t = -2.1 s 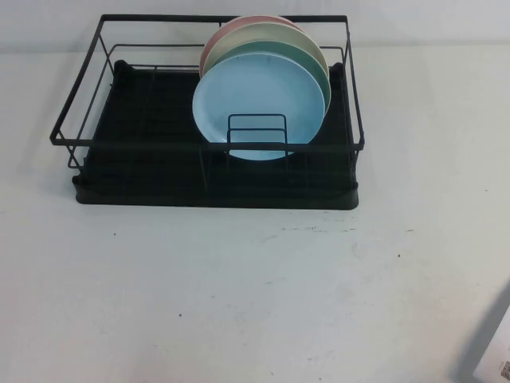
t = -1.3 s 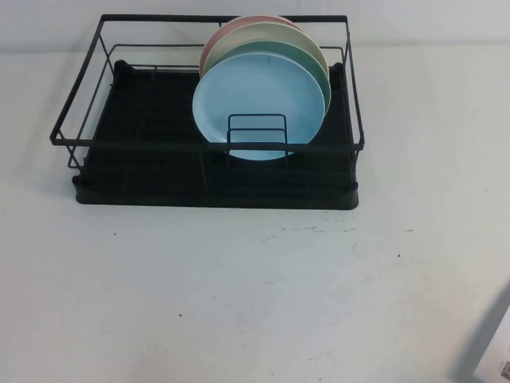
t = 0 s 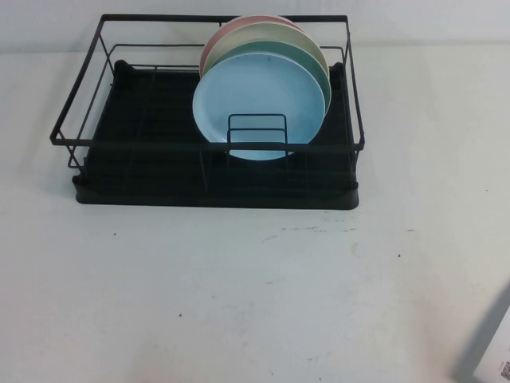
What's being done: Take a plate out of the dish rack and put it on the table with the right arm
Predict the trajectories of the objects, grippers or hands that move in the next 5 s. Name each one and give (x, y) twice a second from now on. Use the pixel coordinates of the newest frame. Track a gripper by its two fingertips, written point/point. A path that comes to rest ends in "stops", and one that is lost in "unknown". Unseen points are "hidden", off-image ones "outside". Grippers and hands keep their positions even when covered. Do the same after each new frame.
robot's right gripper: outside outside (422, 99)/(422, 99) (320, 67)/(322, 64) (295, 87)/(307, 72) (299, 59)/(311, 43) (290, 75)/(301, 60) (291, 74)/(302, 59) (292, 78)/(303, 64) (291, 79)/(303, 65) (288, 74)/(300, 60)

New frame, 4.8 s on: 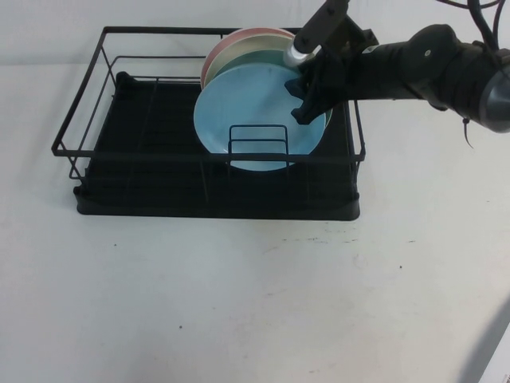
light blue plate: (260, 117) (258, 109) (263, 102) (278, 99) (292, 95) (290, 124) (262, 199) (246, 248) (248, 254) (249, 260) (249, 261)
robot's right gripper: (288, 75)/(300, 62) (288, 82)/(300, 69) (290, 78)/(294, 73) (293, 32)/(297, 27) (344, 4)/outside (351, 159)/(357, 159) (296, 233)/(302, 234) (296, 253)/(302, 255) (295, 261)/(301, 263) (298, 264)/(318, 269) (333, 227)/(339, 226)

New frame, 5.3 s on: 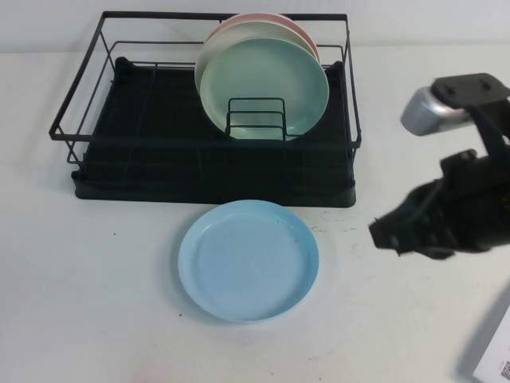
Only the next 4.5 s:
robot's right gripper: (377, 232)/(377, 232) (439, 320)/(439, 320) outside outside outside outside outside outside outside outside

